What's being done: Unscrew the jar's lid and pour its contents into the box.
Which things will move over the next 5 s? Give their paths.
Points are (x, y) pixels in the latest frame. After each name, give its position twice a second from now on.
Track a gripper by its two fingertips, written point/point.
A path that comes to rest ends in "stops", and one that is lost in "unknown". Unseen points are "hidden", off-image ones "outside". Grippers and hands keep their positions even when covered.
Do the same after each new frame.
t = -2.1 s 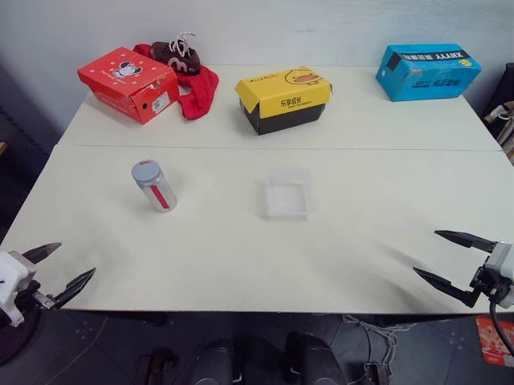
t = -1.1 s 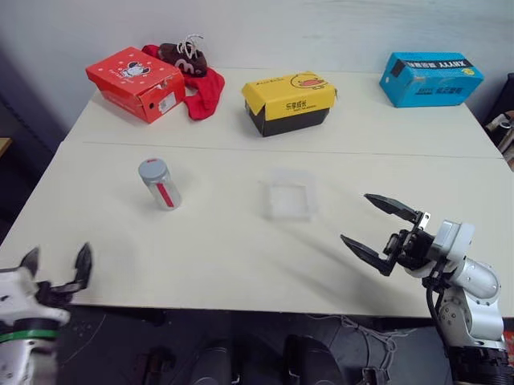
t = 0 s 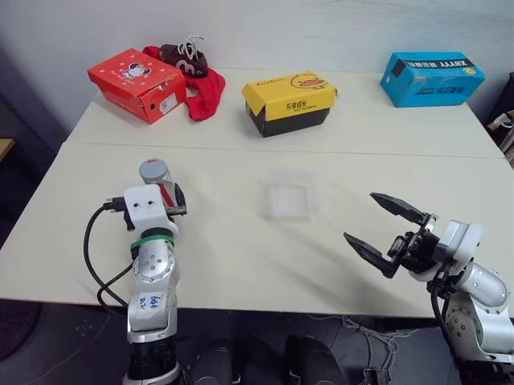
silver jar with red label: (162, 188) (162, 186) (163, 185) (164, 184) (192, 171) (239, 187) (255, 193) (257, 195) (263, 205) (263, 204) (262, 193)
grey jar lid: (153, 170) (155, 168) (156, 167) (157, 165) (183, 150) (235, 162) (255, 170) (257, 173) (263, 186) (262, 184) (261, 170)
left gripper: (142, 184)/(176, 182) (144, 179)/(174, 177) (146, 175)/(174, 173) (147, 171)/(174, 169) (186, 156)/(209, 167) (245, 168)/(257, 196) (263, 174)/(272, 205) (266, 175)/(274, 207) (273, 184)/(279, 220) (271, 183)/(279, 218) (268, 173)/(279, 202)
right gripper: (369, 194)/(343, 233) (372, 196)/(344, 233) (375, 202)/(348, 238) (379, 208)/(351, 243) (358, 188)/(337, 224) (294, 148)/(276, 188) (250, 136)/(229, 176) (247, 151)/(233, 186) (244, 166)/(244, 203) (252, 161)/(253, 208) (261, 139)/(248, 188)

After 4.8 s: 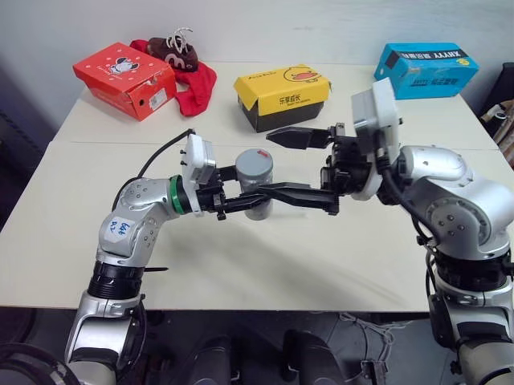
silver jar with red label: (256, 188) (271, 201) (270, 202) (266, 201) (265, 202) (265, 203) (266, 203) (266, 203) (266, 203) (265, 205) (266, 208)
grey jar lid: (254, 164) (271, 179) (271, 181) (266, 179) (264, 182) (266, 183) (267, 183) (267, 183) (266, 183) (265, 185) (267, 188)
left gripper: (261, 168)/(271, 197) (278, 181)/(289, 210) (277, 182)/(289, 211) (274, 180)/(285, 210) (272, 183)/(283, 213) (273, 183)/(284, 213) (273, 184)/(284, 213) (273, 184)/(284, 213) (273, 184)/(284, 214) (272, 187)/(282, 216) (274, 188)/(284, 218)
right gripper: (266, 137)/(255, 188) (255, 142)/(237, 186) (255, 150)/(243, 192) (269, 153)/(260, 194) (276, 152)/(268, 193) (254, 152)/(244, 195) (252, 152)/(240, 195) (258, 154)/(248, 196) (262, 158)/(253, 199) (253, 159)/(246, 202) (251, 168)/(246, 198)

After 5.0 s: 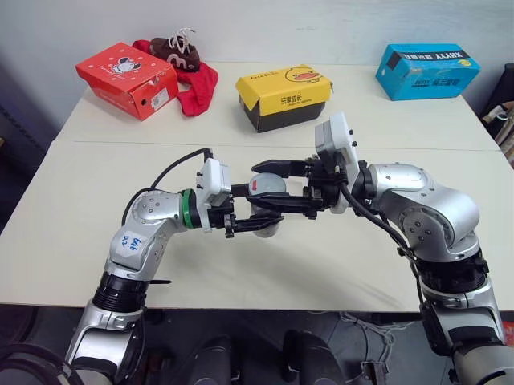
silver jar with red label: (266, 208) (263, 207) (247, 182) (251, 153) (273, 136) (291, 122) (295, 126) (251, 130) (124, 164) (117, 180) (118, 180)
grey jar lid: (267, 188) (295, 133) (391, 212) (402, 223) (409, 226) (415, 228) (414, 228) (410, 225) (399, 219) (402, 222) (402, 223)
small brown piece: hidden hidden hidden hidden hidden hidden (296, 206) (292, 205) (284, 205) stops
left gripper: (274, 188)/(284, 218) (271, 188)/(281, 217) (255, 165)/(265, 190) (255, 140)/(267, 160) (281, 127)/(293, 139) (300, 117)/(313, 124) (304, 121)/(316, 130) (243, 120)/(265, 134) (111, 154)/(137, 153) (105, 170)/(133, 171) (104, 195)/(137, 201)
right gripper: (251, 168)/(246, 198) (277, 118)/(275, 136) (390, 198)/(373, 209) (422, 195)/(393, 209) (412, 202)/(382, 221) (404, 207)/(373, 230) (402, 210)/(372, 232) (397, 200)/(368, 223) (371, 185)/(344, 221) (357, 192)/(335, 229) (377, 207)/(353, 242)

